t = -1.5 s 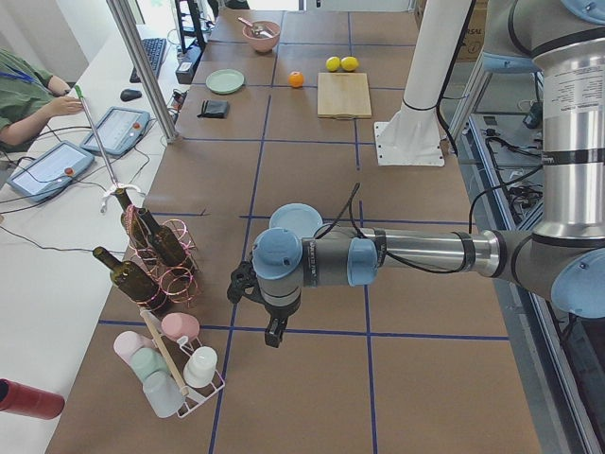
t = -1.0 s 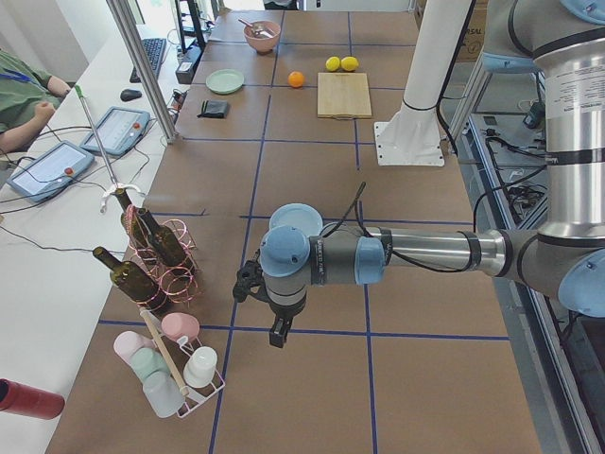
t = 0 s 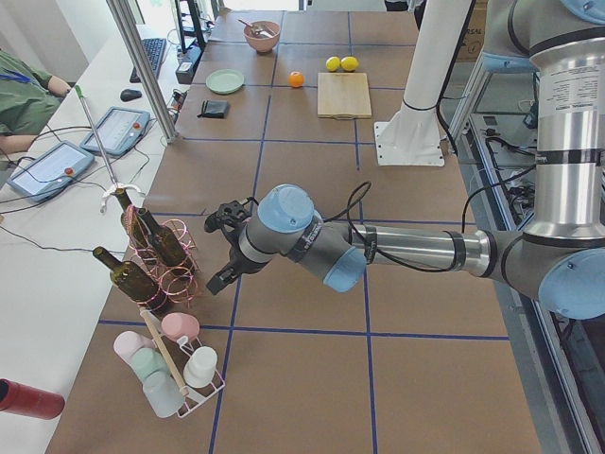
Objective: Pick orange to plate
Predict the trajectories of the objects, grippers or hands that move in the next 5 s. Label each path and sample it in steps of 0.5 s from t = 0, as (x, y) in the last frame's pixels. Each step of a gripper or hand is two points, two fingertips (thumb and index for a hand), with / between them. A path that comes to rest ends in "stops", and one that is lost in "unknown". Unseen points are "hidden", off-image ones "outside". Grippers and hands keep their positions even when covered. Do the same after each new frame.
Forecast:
light blue plate: (296, 225) (296, 225) (296, 225) (296, 225) (295, 226) (295, 226) (293, 211) (287, 186) (288, 166) (290, 145) (291, 137)
human hand on the right: (69, 87)/(68, 93) (69, 87)/(68, 93) (69, 87)/(68, 93) (69, 87)/(68, 93) (69, 87)/(68, 93) (69, 87)/(68, 93) (69, 87)/(68, 93) (69, 87)/(68, 93) (69, 87)/(68, 93) (69, 87)/(68, 93) (54, 79)/(52, 82)
robot's left gripper: (216, 289)/(244, 267) (243, 267)/(264, 244) (268, 262)/(277, 240) (283, 257)/(286, 240) (291, 253)/(293, 237) (291, 252)/(292, 240) (291, 241)/(291, 241) (281, 203)/(281, 202) (271, 154)/(271, 153) (284, 149)/(284, 149) (286, 152)/(287, 151)

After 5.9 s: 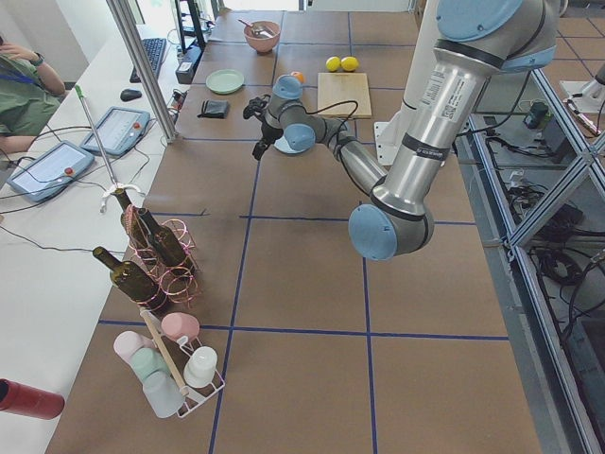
orange: (296, 79) (296, 79) (296, 79) (296, 79) (296, 79) (296, 79) (296, 80) (294, 81) (292, 82) (291, 98) (290, 120)
human hand on the right: (8, 55)/(0, 48) (7, 51)/(1, 43) (7, 47)/(2, 37) (7, 46)/(3, 36) (7, 46)/(2, 38) (7, 43)/(2, 34) (6, 41)/(2, 30) stops
robot's left gripper: (258, 159)/(271, 144) (219, 216)/(241, 199) (227, 303)/(246, 274) (255, 337)/(268, 303) stops
robot's right gripper: (311, 12)/(305, 4) (306, 12)/(301, 6) (295, 18)/(290, 12) (295, 44)/(290, 36) (296, 69)/(293, 59) (298, 80)/(295, 70) (297, 86)/(295, 75) (297, 90)/(294, 79) (295, 92)/(293, 83) (288, 105)/(289, 95) (287, 128)/(290, 117)

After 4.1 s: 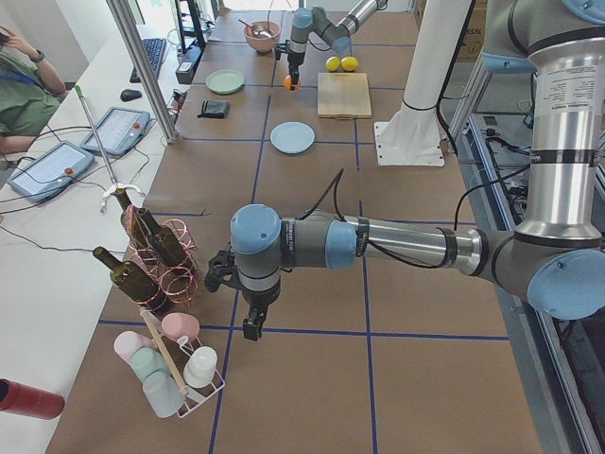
orange: (291, 82) (291, 104) (290, 125) (290, 128) (290, 132) stops
robot's left gripper: (257, 334)/(270, 300) (258, 334)/(271, 300) (258, 334)/(271, 300) (258, 333)/(271, 299) (258, 333)/(271, 299) (258, 333)/(271, 299) (258, 331)/(271, 297) (263, 324)/(274, 289) (263, 321)/(275, 286) stops
robot's right gripper: (292, 94)/(291, 85) (288, 109)/(290, 100) (287, 136)/(291, 124) (290, 142)/(293, 130) (290, 142)/(293, 129) (288, 139)/(291, 125) (276, 104)/(277, 92) (279, 51)/(274, 39) (294, 16)/(289, 4) (313, 10)/(310, 0) (318, 15)/(316, 7)

